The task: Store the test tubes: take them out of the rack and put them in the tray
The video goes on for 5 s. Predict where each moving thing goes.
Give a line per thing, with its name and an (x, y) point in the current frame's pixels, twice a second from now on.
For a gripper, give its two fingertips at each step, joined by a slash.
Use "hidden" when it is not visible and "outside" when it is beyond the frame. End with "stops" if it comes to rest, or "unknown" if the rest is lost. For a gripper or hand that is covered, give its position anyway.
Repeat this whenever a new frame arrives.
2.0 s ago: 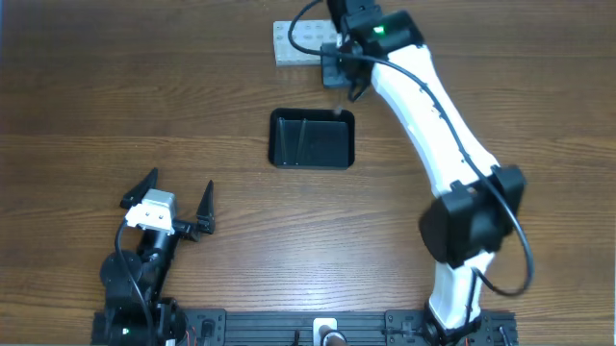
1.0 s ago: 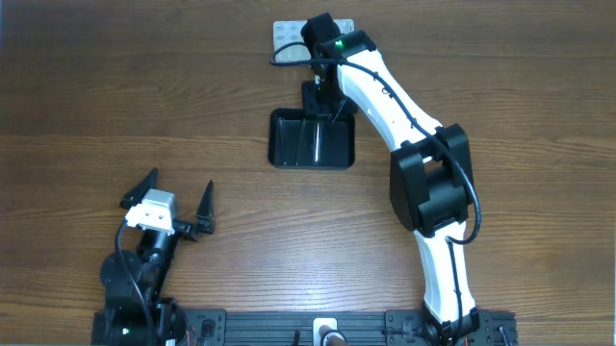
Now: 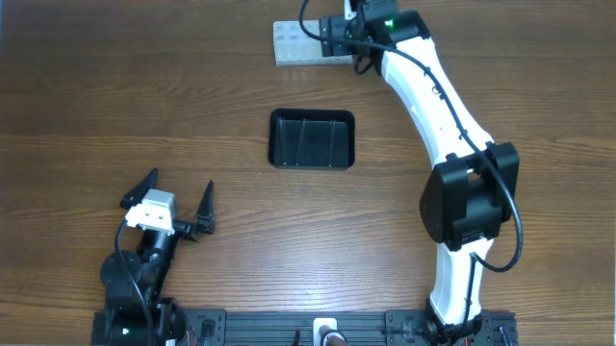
clear glass test tube: hidden hidden hidden hidden hidden hidden hidden hidden (352, 32) (353, 48) (348, 95)
robot's right gripper: (328, 34)/(367, 29) (328, 20)/(370, 14) (338, 29)/(370, 24) (345, 29)/(361, 27) (345, 27)/(356, 25) (344, 27)/(354, 26) (344, 25)/(348, 25) (344, 25)/(347, 25) outside outside (343, 76)/(346, 76)

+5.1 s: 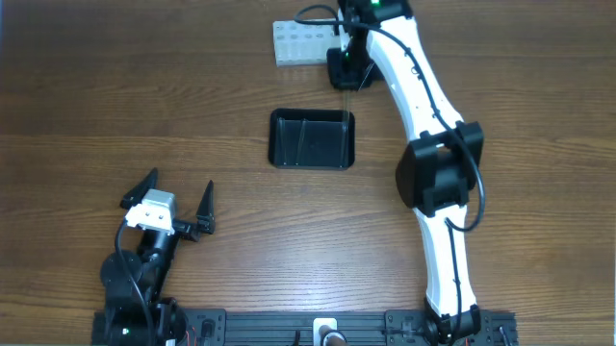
clear glass test tube: (346, 106) (327, 124) (324, 131) (319, 135) (318, 140) (323, 140) stops
robot's right gripper: (343, 88)/(345, 87) (324, 103)/(327, 103) (322, 112)/(325, 112) (313, 115)/(321, 114) (309, 119)/(323, 118) (304, 84)/(326, 78) (349, 23)/(384, 12) (443, 48)/(493, 45) (448, 119)/(507, 120) (442, 165)/(497, 169) (437, 175)/(490, 178)

